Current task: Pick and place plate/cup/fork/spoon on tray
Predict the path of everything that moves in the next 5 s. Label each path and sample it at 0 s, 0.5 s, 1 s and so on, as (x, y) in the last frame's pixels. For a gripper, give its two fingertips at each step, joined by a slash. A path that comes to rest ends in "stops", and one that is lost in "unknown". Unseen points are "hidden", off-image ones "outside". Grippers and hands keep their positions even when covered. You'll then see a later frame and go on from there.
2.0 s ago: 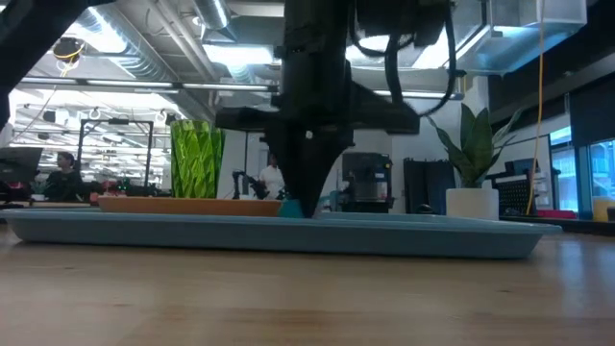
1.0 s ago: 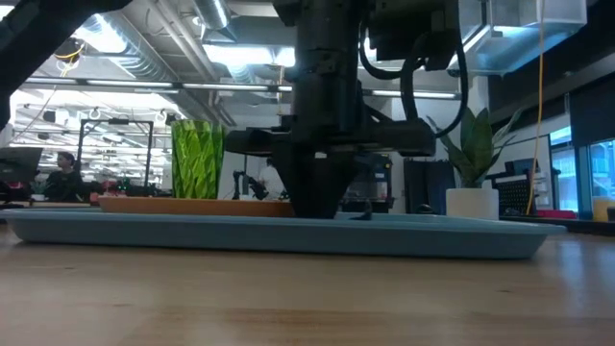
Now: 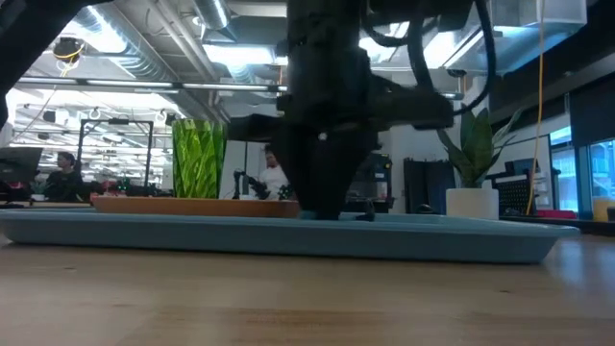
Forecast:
shiny metal spoon: (347, 218) (372, 219) (395, 220) (419, 220) (467, 221) (467, 221) (467, 221) (465, 221) (447, 221) (417, 220) (430, 220)
robot's left gripper: (317, 235)/(323, 235) (344, 235)/(350, 235) (354, 234)/(358, 234) (362, 233)/(371, 232) (368, 204)/(376, 204) (347, 49)/(348, 48) outside outside stops
robot's right gripper: outside outside outside outside outside outside (481, 124)/(481, 124) (478, 220)/(478, 220) (472, 229)/(472, 229) (428, 222)/(428, 222) (465, 222)/(465, 222)

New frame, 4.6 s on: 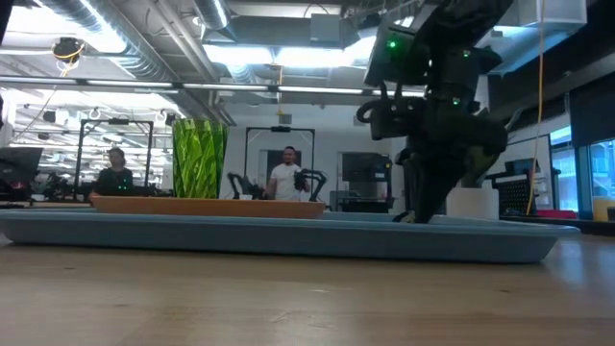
light blue tray: (285, 236) (285, 236) (285, 236) (282, 236) (266, 235) stops
orange plate: (209, 208) (209, 208) (209, 208) (206, 207) (194, 207) stops
shiny metal spoon: (411, 219) (435, 220) (453, 220) (448, 220) (429, 220) (417, 220) (418, 220) (427, 220) (419, 219) (411, 219) (405, 218)
robot's right gripper: (423, 221)/(423, 221) (460, 220)/(460, 220) (490, 199)/(490, 199) (464, 237)/(464, 237) (432, 232)/(432, 232) (429, 227)/(429, 227) (430, 224)/(430, 224) (441, 225)/(441, 225) (411, 231)/(411, 231) (396, 221)/(396, 221) (397, 175)/(397, 175)

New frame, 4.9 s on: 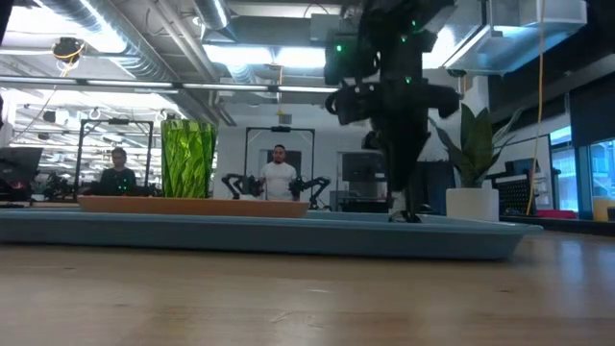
robot's left gripper: outside (273, 20)/(273, 20) (252, 41)/(252, 41) (239, 67)/(239, 67) (236, 74)/(236, 74) stops
robot's right gripper: (400, 190)/(400, 190) (382, 110)/(382, 110) (349, 107)/(350, 107) (328, 105)/(334, 109) (312, 132)/(318, 137) (308, 178)/(315, 182) (319, 205)/(326, 208) (308, 201)/(316, 204) (312, 204)/(320, 207) (309, 201)/(316, 205) (326, 180)/(332, 184)

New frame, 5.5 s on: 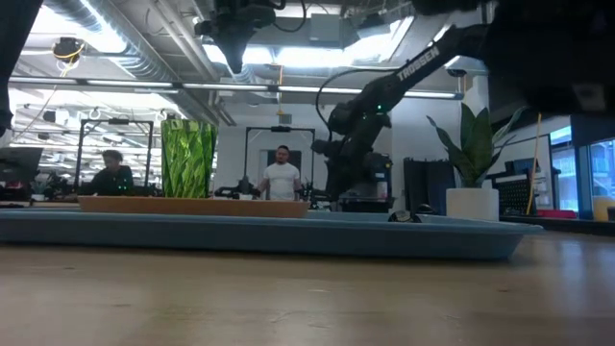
orange plate: (193, 207) (193, 207) (193, 207) (193, 207) (181, 207) (169, 207) (160, 208) stops
green textured cup: (188, 162) (188, 162) (188, 162) (188, 162) (182, 161) (176, 160) (171, 159) stops
iridescent metal fork: hidden hidden hidden hidden hidden hidden hidden hidden (338, 175) (338, 150) (330, 126)
robot's left gripper: (238, 74)/(238, 74) (238, 74)/(238, 74) (238, 74)/(238, 74) (238, 74)/(238, 74) (238, 74)/(238, 74) (238, 74)/(238, 74) (239, 74)/(239, 74) (238, 74)/(238, 74) (236, 74)/(236, 74) (236, 74)/(236, 74) (225, 51)/(225, 51)
robot's right gripper: (327, 194)/(332, 197) (323, 202)/(328, 205) (320, 205)/(326, 208) (319, 205)/(324, 207) (316, 210)/(321, 213) (320, 213)/(320, 213) (319, 197)/(319, 197) (325, 171)/(325, 171) (329, 152)/(329, 152) (332, 117)/(332, 117) (320, 99)/(320, 99)

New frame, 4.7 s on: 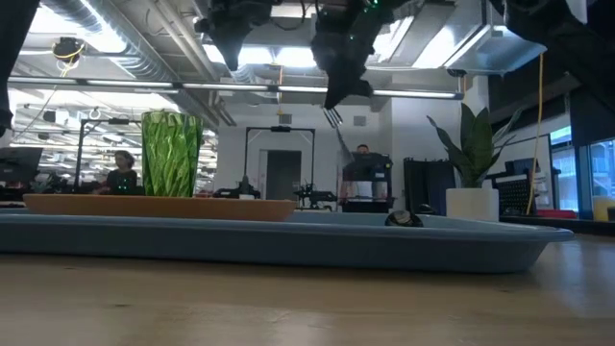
iridescent metal fork: (338, 134) (325, 122) (324, 138) (321, 175) (324, 201) (332, 217) (332, 214) (337, 216) (340, 218) (334, 218) (328, 218)
robot's left gripper: (235, 72)/(235, 72) (216, 36)/(216, 36) (213, 30)/(213, 30) stops
robot's right gripper: (328, 108)/(328, 108) (314, 94)/(314, 94) (312, 99)/(312, 99) (311, 138)/(311, 138) (316, 186)/(316, 186) (328, 218)/(328, 218) (315, 206)/(317, 207) (333, 212)/(334, 213) (326, 211)/(328, 212) (317, 208)/(319, 209) (312, 206)/(313, 207)

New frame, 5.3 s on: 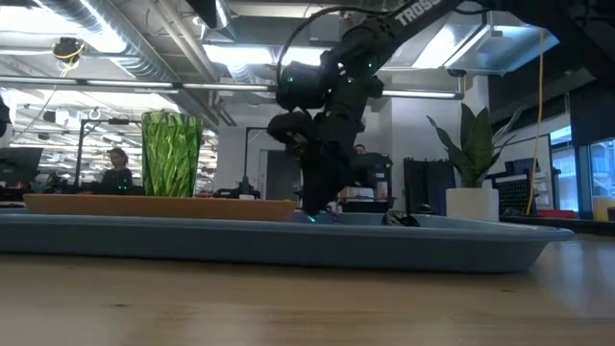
shiny metal spoon: (401, 220) (401, 220) (401, 220) (401, 220) (399, 220) (395, 221) (391, 221) stops
robot's right gripper: (309, 212)/(314, 215) (316, 208)/(322, 210) (376, 154)/(376, 155) (400, 163)/(401, 163) (409, 221)/(409, 221) (397, 224)/(397, 224) (390, 224)/(390, 224) (334, 168)/(335, 169) (284, 169)/(284, 169) (271, 191)/(271, 191) (282, 206)/(282, 206)

